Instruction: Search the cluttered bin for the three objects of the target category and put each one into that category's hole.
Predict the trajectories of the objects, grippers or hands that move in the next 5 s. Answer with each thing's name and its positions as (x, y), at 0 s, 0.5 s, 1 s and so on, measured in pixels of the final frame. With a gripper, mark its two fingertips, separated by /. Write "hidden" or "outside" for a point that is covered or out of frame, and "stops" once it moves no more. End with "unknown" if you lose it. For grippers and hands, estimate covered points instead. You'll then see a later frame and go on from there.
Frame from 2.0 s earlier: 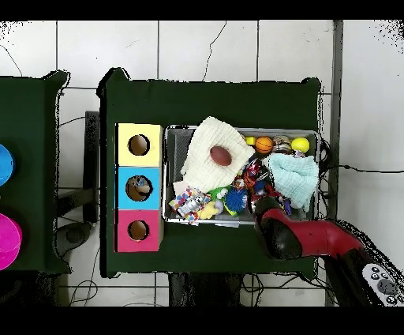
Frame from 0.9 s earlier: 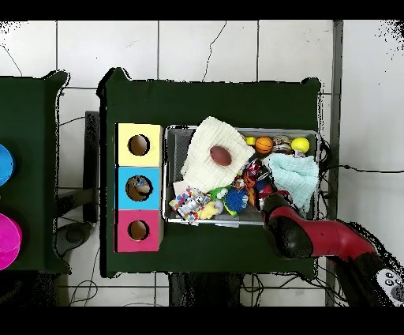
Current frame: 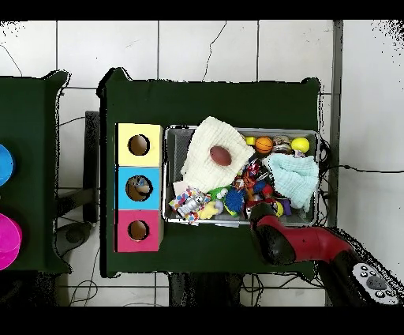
small silver wrapped packet: hidden hidden hidden hidden (265, 200) (265, 200) (265, 200) (265, 200) (265, 199) (263, 197) (257, 187)
gripper: (250, 194)/(261, 191) (251, 194)/(263, 191) (262, 187)/(274, 185) (266, 190)/(278, 188) (265, 196)/(276, 194) (262, 196)/(273, 195) (262, 196)/(273, 195) (265, 195)/(271, 194) (264, 195)/(270, 194) (261, 195)/(267, 194) (256, 185)/(262, 183)

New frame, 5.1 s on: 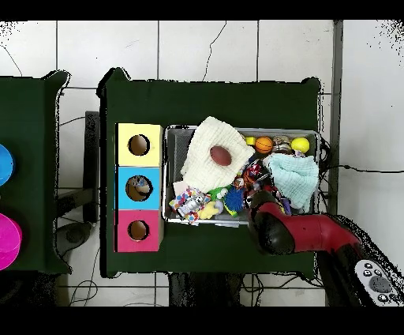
small silver wrapped packet: (256, 185) (251, 174) (229, 168) (200, 164) (189, 172) (178, 177) (156, 176) (136, 175) (140, 177) (141, 182) (141, 183)
gripper: (256, 184)/(262, 182) (252, 171)/(257, 169) (240, 162)/(245, 160) (206, 159)/(211, 157) (190, 168)/(195, 167) (181, 171)/(186, 170) (153, 173)/(158, 171) (138, 170)/(143, 168) (142, 173)/(147, 171) (144, 177)/(149, 176) (143, 177)/(148, 176)

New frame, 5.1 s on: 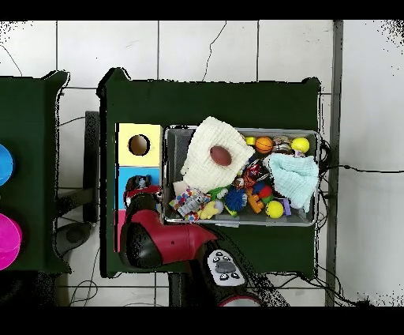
gripper: (143, 177)/(148, 176) (143, 177)/(148, 176) (143, 177)/(148, 176) (143, 177)/(148, 176) (141, 177)/(149, 175) (138, 177)/(151, 175) (139, 176)/(152, 174) (143, 176)/(156, 175) (157, 178)/(170, 177) (173, 174)/(186, 174) (180, 182)/(192, 181)

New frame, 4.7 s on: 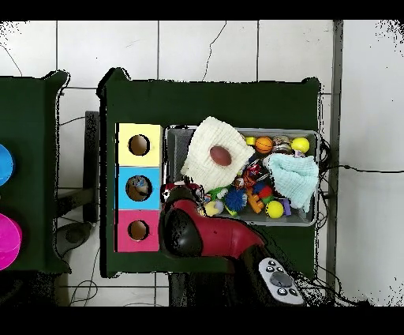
gripper: (176, 177)/(189, 176) (182, 185)/(194, 184) (183, 188)/(195, 186) (190, 182)/(202, 180) (196, 172)/(208, 170) (202, 154)/(215, 152) (205, 147)/(217, 145) (209, 147)/(221, 145) (216, 146)/(227, 143) (221, 147)/(232, 144) (225, 145)/(236, 143)

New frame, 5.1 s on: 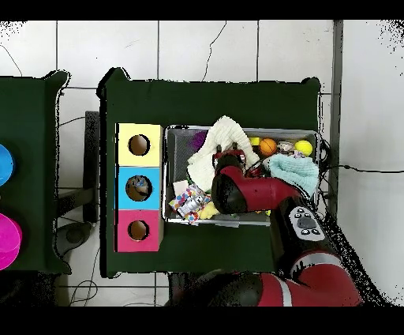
cream cloth: (222, 154) (223, 154) (223, 154) (223, 154) (222, 156) (220, 159) (217, 161) (213, 166) (209, 170) (207, 171) (206, 173)
gripper: (224, 146)/(236, 143) (225, 145)/(235, 143) (229, 144)/(229, 144) (230, 145)/(230, 145) (228, 149)/(228, 149) (226, 154)/(226, 154) (220, 158)/(220, 158) (214, 166)/(214, 166) (212, 173)/(212, 173) (210, 174)/(210, 174) (208, 176)/(208, 176)

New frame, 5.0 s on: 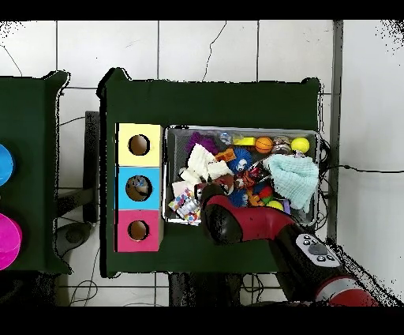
brown toy football: (225, 184) (229, 186) (232, 188) (231, 188) (232, 188) (232, 188) (228, 187) (226, 186) (227, 187) (228, 187) (232, 189)
gripper: (208, 176)/(208, 176) (212, 180)/(212, 180) (217, 184)/(217, 184) (215, 185)/(215, 185) (217, 185)/(217, 185) (217, 185)/(217, 185) (213, 185)/(213, 185) (210, 185)/(210, 185) (211, 186)/(211, 186) (212, 187)/(212, 187) (207, 189)/(217, 187)

